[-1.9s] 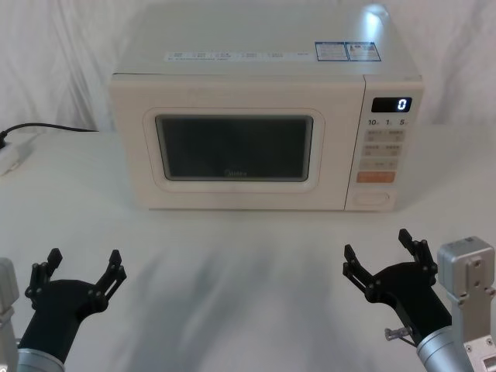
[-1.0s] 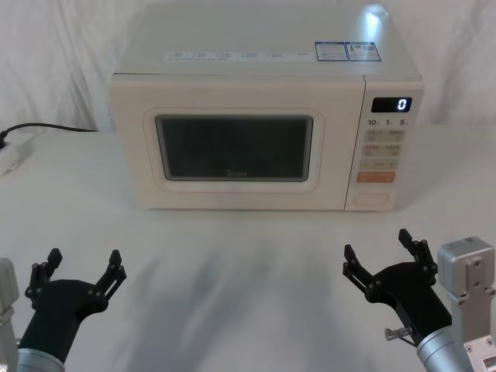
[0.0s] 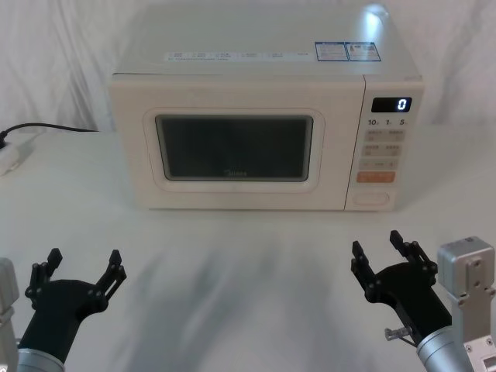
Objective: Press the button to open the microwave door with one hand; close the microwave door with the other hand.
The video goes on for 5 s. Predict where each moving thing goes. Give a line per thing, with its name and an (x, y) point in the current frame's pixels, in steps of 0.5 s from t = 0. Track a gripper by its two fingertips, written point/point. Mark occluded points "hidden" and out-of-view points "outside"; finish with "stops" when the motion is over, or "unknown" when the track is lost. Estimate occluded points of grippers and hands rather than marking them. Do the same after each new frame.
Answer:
robot's right gripper: (354, 238)/(391, 229) (373, 237)/(377, 236) (377, 236)/(378, 235) (380, 225)/(382, 224) (371, 214)/(373, 214) (365, 207)/(367, 207) (370, 198)/(371, 198) (372, 195)/(374, 194) stops

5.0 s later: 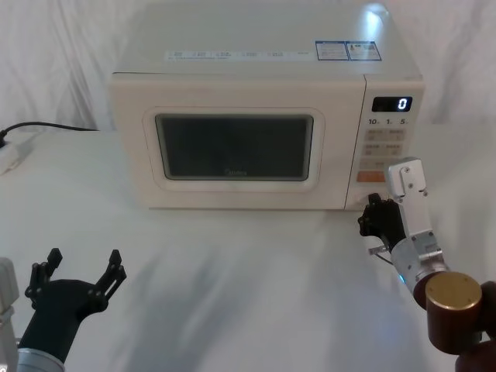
cream microwave door: (239, 143) (239, 143) (239, 143) (239, 143) (239, 143) (222, 180) (183, 211) (167, 220) (162, 222) stops
robot's right gripper: (370, 192)/(371, 192) (370, 193)/(371, 192) (370, 189)/(371, 189) (369, 188)/(370, 188) (368, 187)/(369, 187) (368, 186)/(369, 186) (371, 187)/(372, 186) (371, 190)/(372, 190) (376, 200)/(377, 199) (408, 188)/(416, 187) (405, 190)/(435, 190)

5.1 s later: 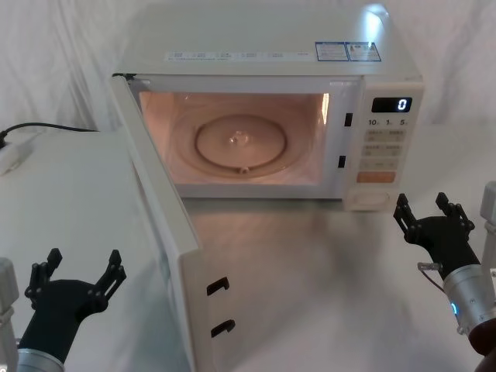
cream microwave door: (162, 222) (162, 222) (162, 222) (162, 222) (162, 222) (162, 222) (162, 222) (162, 222) (162, 222) (162, 222) (179, 216)
robot's left gripper: (56, 249)/(111, 250) (56, 249)/(111, 250) (56, 249)/(111, 249) (56, 249)/(111, 250) (67, 248)/(101, 249) (78, 251)/(87, 251) (81, 251)/(83, 251) (98, 229)/(99, 229) (122, 205)/(123, 206) (129, 198)/(130, 198) (156, 184)/(157, 184)
robot's right gripper: (403, 190)/(438, 191) (398, 195)/(446, 195) (408, 201)/(455, 200) stops

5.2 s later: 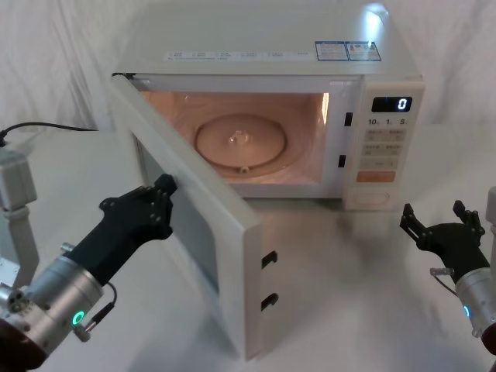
cream microwave door: (188, 212) (202, 204) (217, 192) (227, 179) (234, 167) (237, 157) (238, 152) (239, 148) (238, 146) stops
robot's left gripper: (168, 175)/(169, 175) (186, 164)/(188, 164) (200, 144)/(202, 145) (207, 132)/(208, 132) (218, 121)/(219, 121) (229, 116)/(230, 116) (235, 111)/(237, 111) (236, 106)/(237, 106) (236, 101)/(237, 101) (235, 100)/(236, 100) (231, 100)/(232, 100)

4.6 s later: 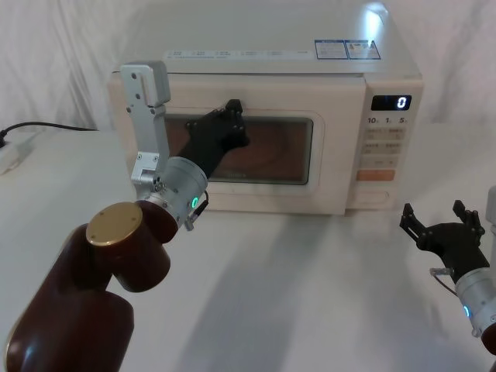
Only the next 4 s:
robot's left gripper: (234, 100)/(235, 100) (230, 100)/(232, 100) (229, 100)/(230, 100) (229, 96)/(231, 96) (229, 99)/(230, 99) (199, 114)/(216, 115) (134, 158)/(174, 160) (113, 212)/(159, 211) (105, 225)/(151, 223)

